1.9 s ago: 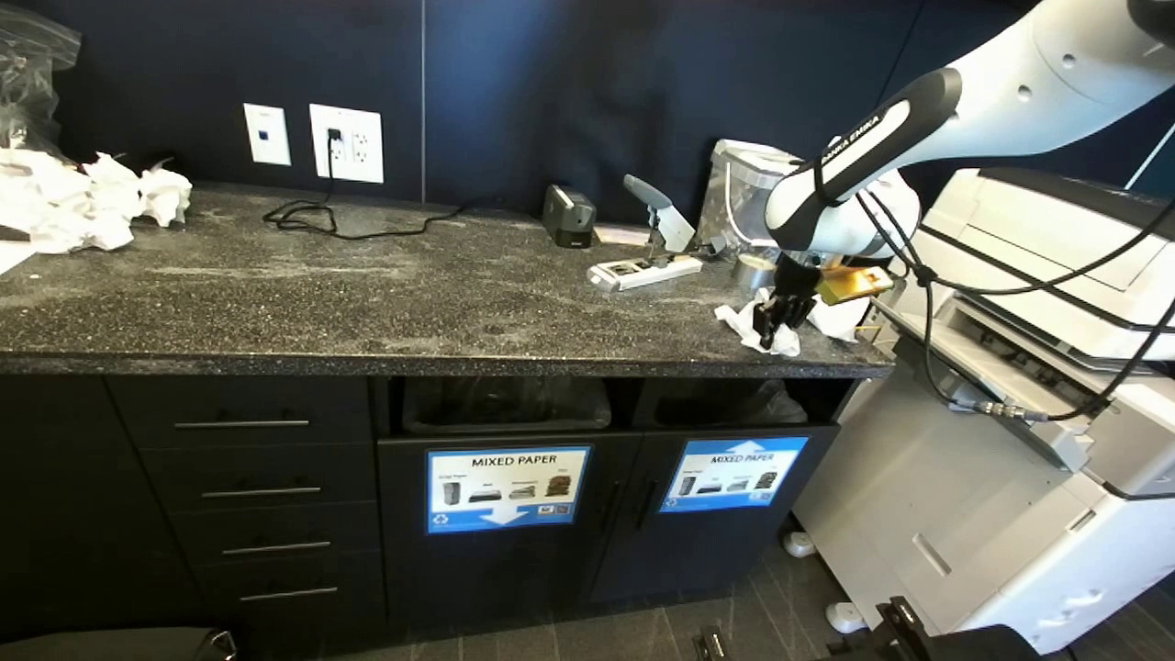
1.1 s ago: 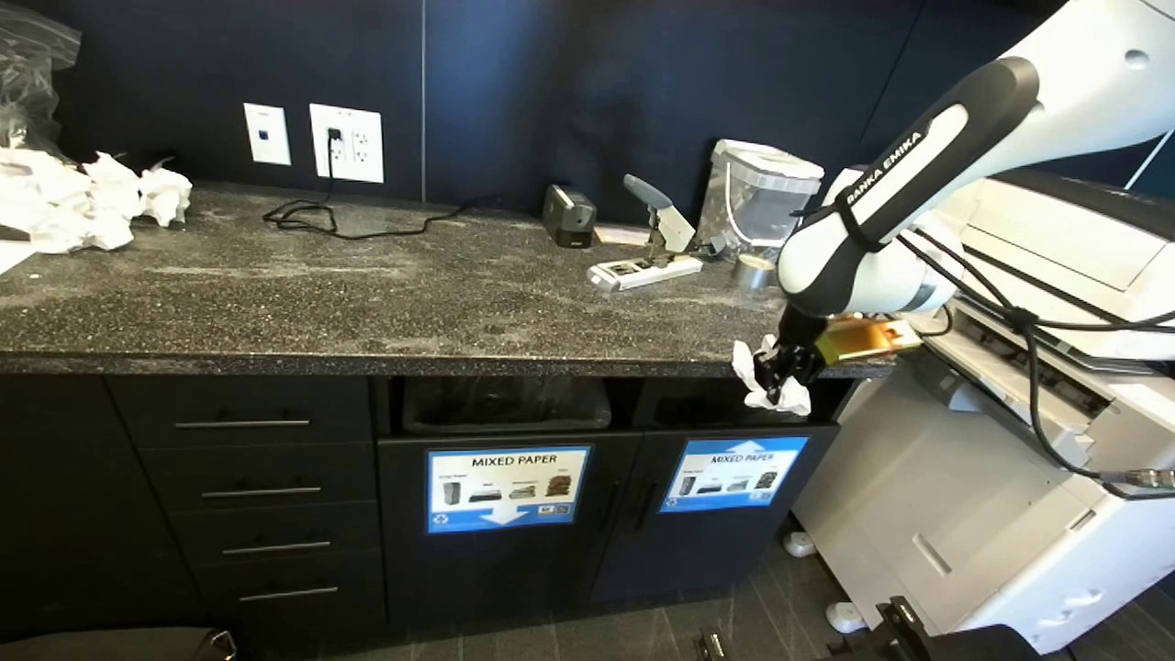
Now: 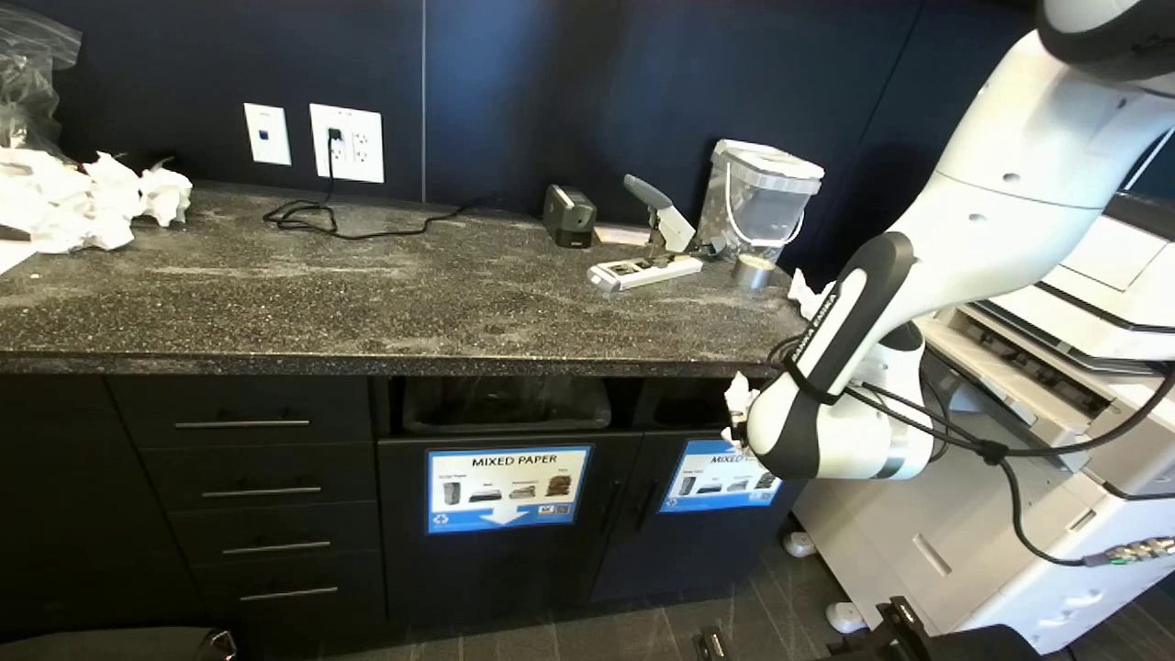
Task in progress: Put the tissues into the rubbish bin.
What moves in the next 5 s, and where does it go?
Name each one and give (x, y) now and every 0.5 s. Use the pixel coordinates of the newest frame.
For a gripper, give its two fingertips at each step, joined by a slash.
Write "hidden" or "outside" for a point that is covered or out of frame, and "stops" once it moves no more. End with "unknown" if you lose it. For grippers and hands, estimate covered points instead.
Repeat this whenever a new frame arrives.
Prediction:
crumpled white tissue: (751, 417) (739, 407) (727, 404) hidden hidden hidden hidden hidden hidden hidden hidden
gripper: (747, 441)/(739, 441) (739, 431)/(731, 431) (728, 419)/(720, 419) (723, 413)/(715, 412) (720, 410)/(712, 408) (711, 408)/(704, 405) (709, 402)/(694, 397) (715, 406)/(679, 395) (716, 408)/(677, 402) (721, 407)/(682, 408) (730, 401)/(690, 408)

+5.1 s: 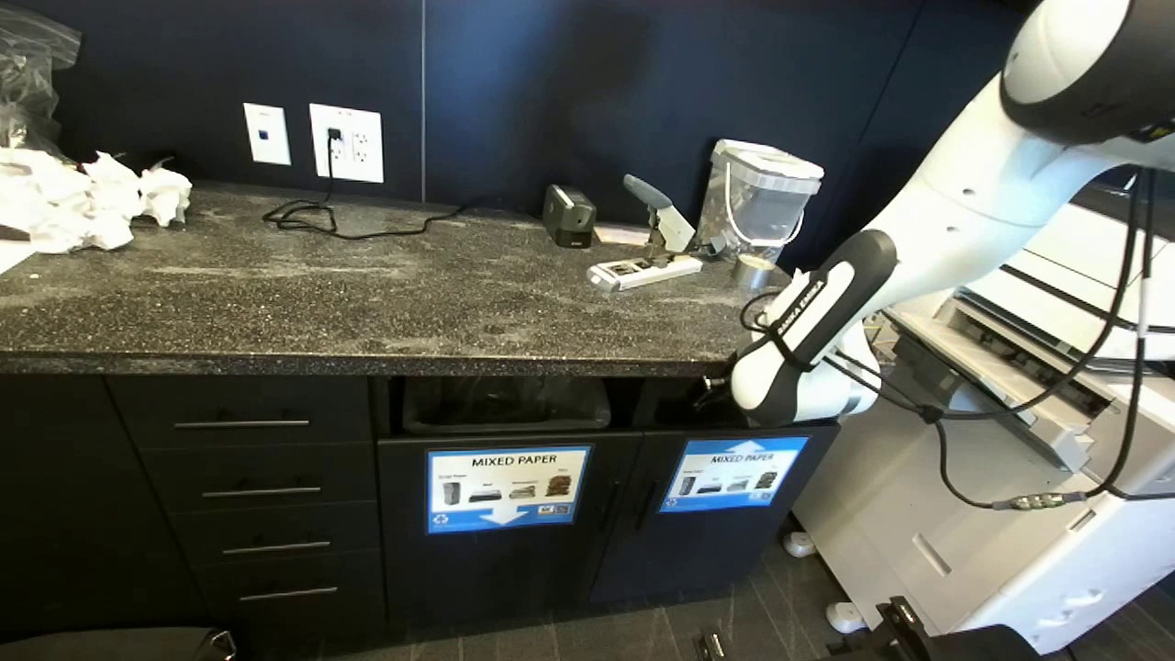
crumpled white tissue: (830, 305) (830, 305) (830, 305) (829, 305) (827, 303) (824, 299) (817, 293) (812, 292) (805, 290) (799, 287) (790, 290)
gripper: (733, 399)/(693, 407) (776, 356)/(735, 368) (844, 283)/(801, 298) (864, 276)/(821, 291) (844, 289)/(803, 300) (848, 285)/(809, 296) (839, 288)/(801, 299) (828, 294)/(792, 304) (820, 298)/(792, 305) (805, 303)/(797, 305) (797, 306)/(793, 308)

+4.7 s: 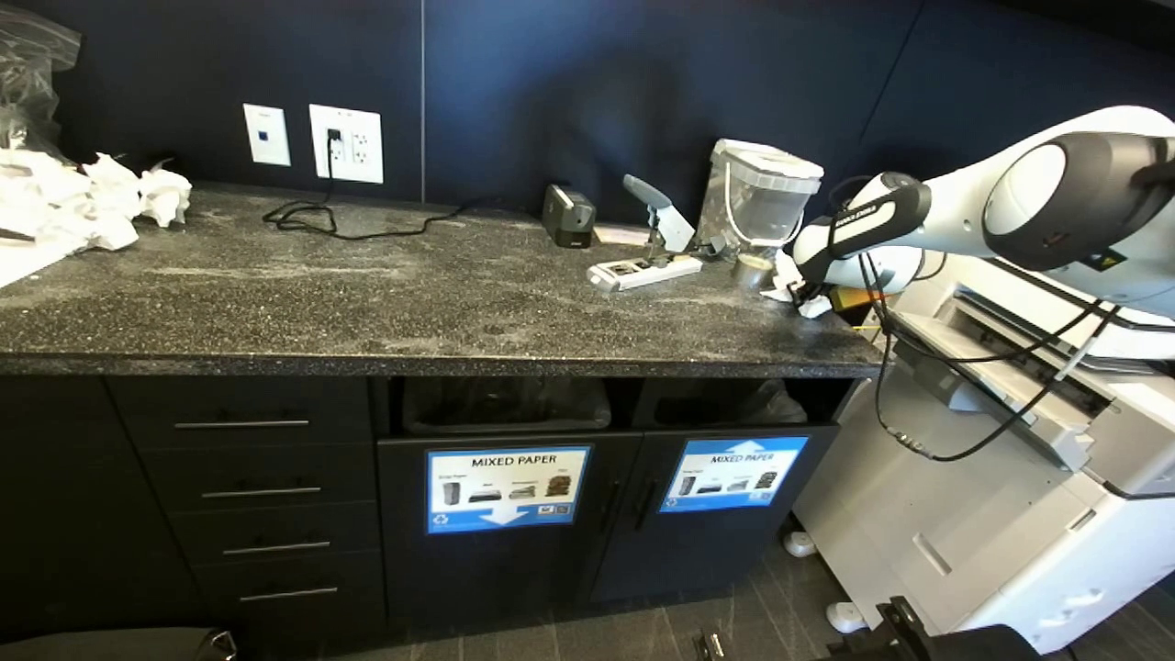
crumpled white tissue: (797, 286) (785, 294) (773, 301) (763, 312) (767, 347) (775, 405) (772, 431) (759, 422) (743, 412) (731, 408) (722, 406)
gripper: (801, 304)/(797, 305) (792, 308)/(788, 309) (779, 315)/(775, 317) (769, 332)/(765, 334) (771, 361)/(767, 363) (769, 447)/(763, 448) (771, 455)/(764, 455) (748, 444)/(741, 443) (733, 430)/(727, 429) (723, 416)/(716, 415) (716, 407)/(710, 406)

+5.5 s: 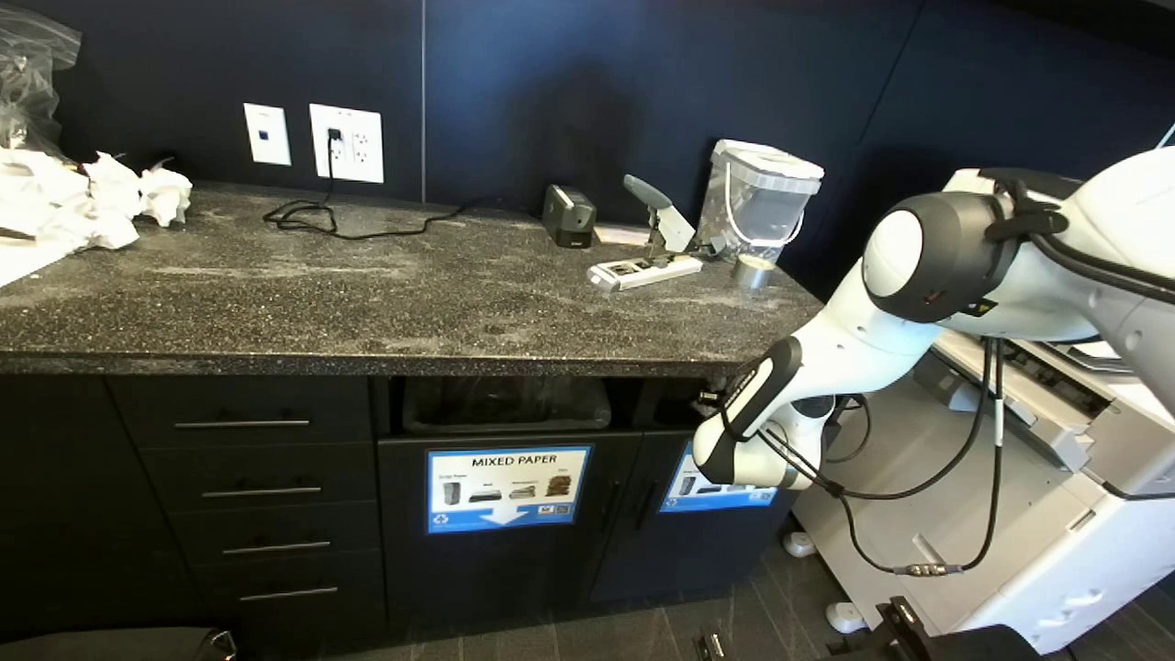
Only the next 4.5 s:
gripper: (722, 403)/(704, 400) (734, 403)/(695, 397) (738, 402)/(698, 402) (737, 402)/(698, 414) (736, 403)/(697, 417) (751, 382)/(711, 395) (792, 325)/(748, 336) (873, 292)/(815, 300) (979, 260)/(897, 251) (984, 291)/(898, 273)

